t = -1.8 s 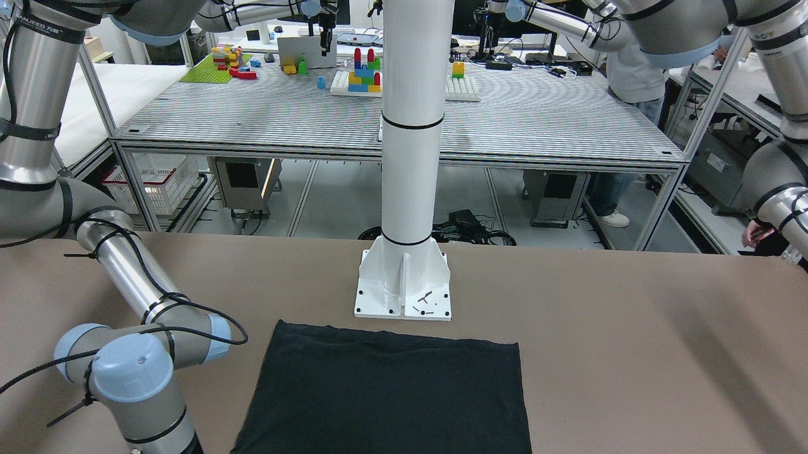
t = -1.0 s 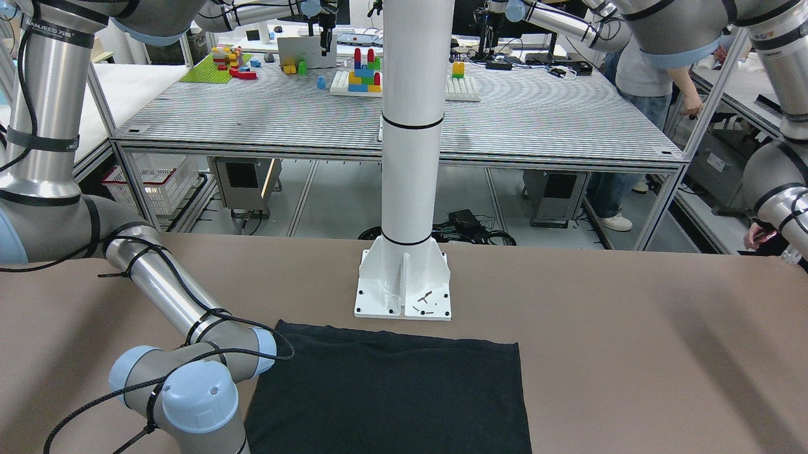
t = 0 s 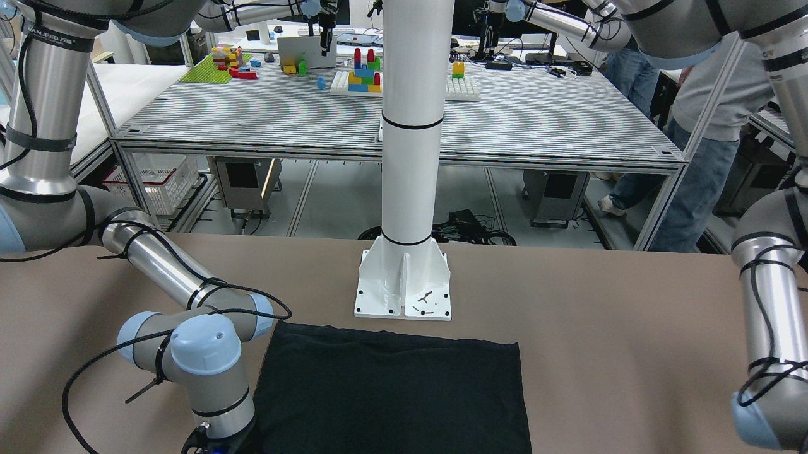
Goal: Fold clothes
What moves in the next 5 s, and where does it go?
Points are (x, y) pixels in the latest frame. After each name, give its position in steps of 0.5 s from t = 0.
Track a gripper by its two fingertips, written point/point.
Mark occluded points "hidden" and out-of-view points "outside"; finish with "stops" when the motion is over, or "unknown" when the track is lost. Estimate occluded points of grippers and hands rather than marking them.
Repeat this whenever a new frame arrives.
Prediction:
left gripper: outside outside outside outside outside outside outside outside outside (234, 411)/(271, 424) (254, 358)/(275, 369)

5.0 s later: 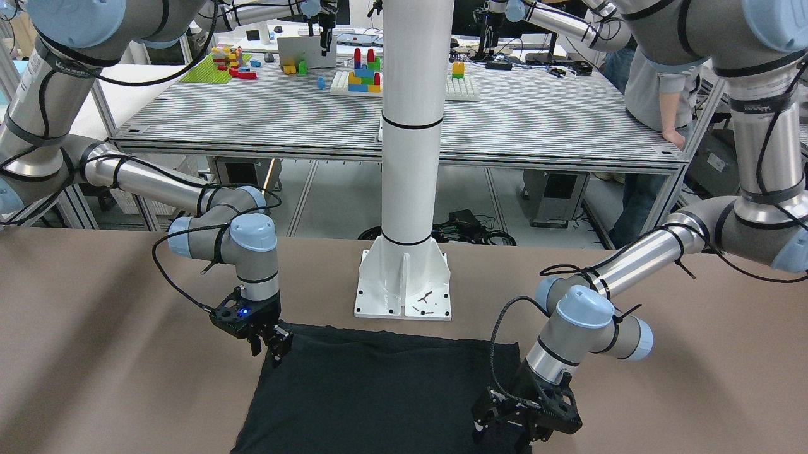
left gripper: (255, 356)/(275, 367) (266, 335)/(283, 344) (273, 325)/(285, 331) (278, 324)/(283, 326) (279, 320)/(282, 322) (278, 316)/(282, 318) (278, 312)/(282, 314) (277, 311)/(281, 313) (276, 311)/(280, 312) (272, 308)/(276, 309) (260, 341)/(264, 342)
right gripper: (476, 439)/(519, 449) (477, 438)/(520, 448) (478, 437)/(520, 447) (478, 435)/(520, 445) (486, 410)/(522, 418) (494, 381)/(523, 388) (502, 353)/(525, 358) (507, 345)/(520, 348) (511, 341)/(515, 342) (510, 324)/(514, 326) (502, 350)/(507, 351)

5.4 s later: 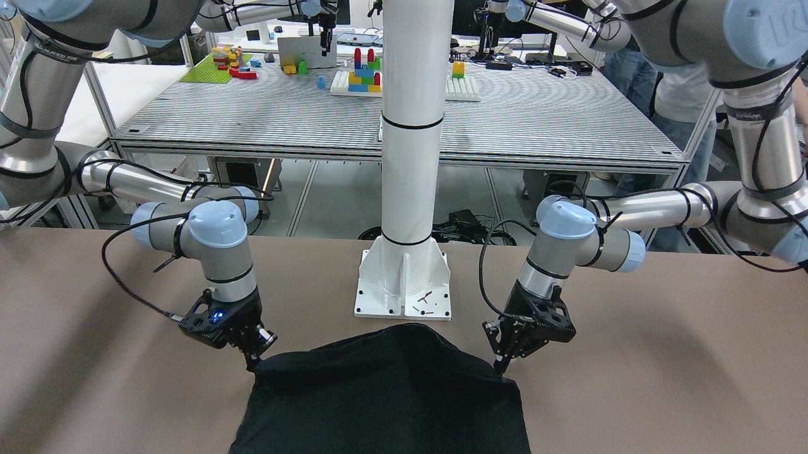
black garment: (385, 404) (352, 428) (322, 450) hidden hidden hidden hidden hidden (245, 449) (292, 420) (320, 405)
left gripper: (250, 368)/(255, 370) outside outside outside outside outside outside outside (226, 441)/(232, 442) (275, 350)/(280, 349) (306, 290)/(319, 290)

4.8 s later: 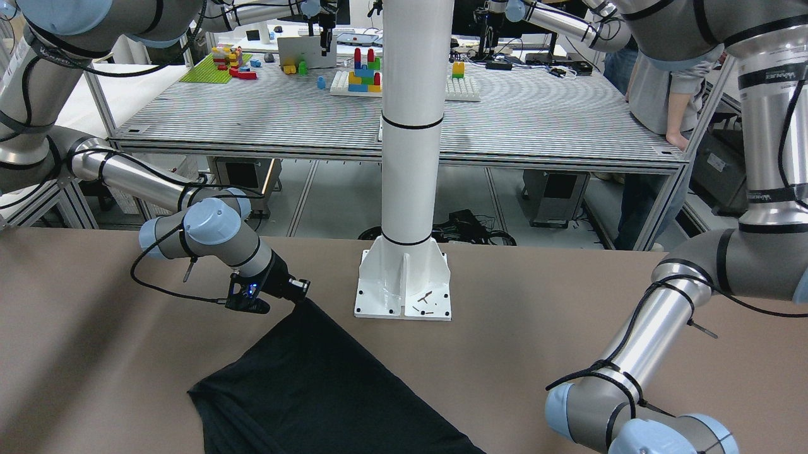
black garment: (318, 404) (323, 406) (323, 406) (323, 406) (338, 409) (360, 413) (382, 418) (394, 421) stops
left gripper: (303, 299)/(307, 296) (310, 280)/(335, 283) (307, 288)/(337, 292) (304, 290)/(336, 294) (302, 297)/(335, 300) (300, 306)/(334, 309) (299, 315)/(334, 317) (302, 333)/(338, 333) (311, 358)/(346, 356) (319, 384)/(354, 379) (329, 385)/(353, 382)

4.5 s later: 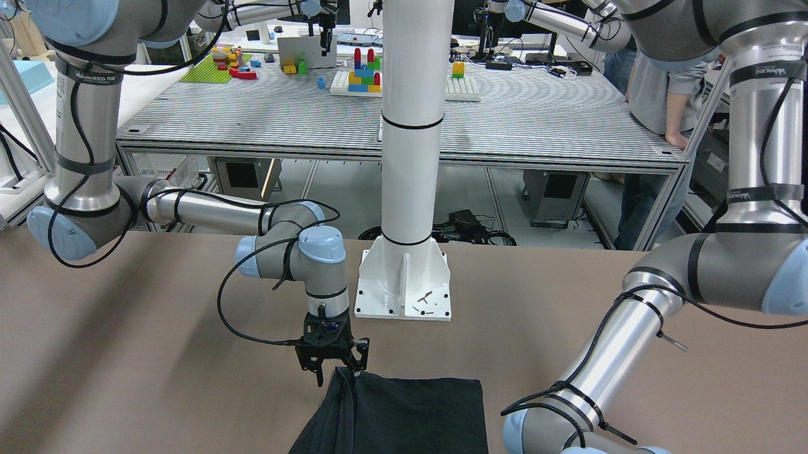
black garment: (398, 425) (398, 425) (398, 425) (398, 425) (395, 422) (388, 415) (380, 408) stops
left gripper: (319, 386)/(355, 381) (329, 385)/(353, 382) (339, 385)/(351, 383) (341, 385)/(348, 383) (335, 379)/(345, 379) (323, 364)/(343, 367) (311, 350)/(340, 356) (320, 348)/(339, 361) stops

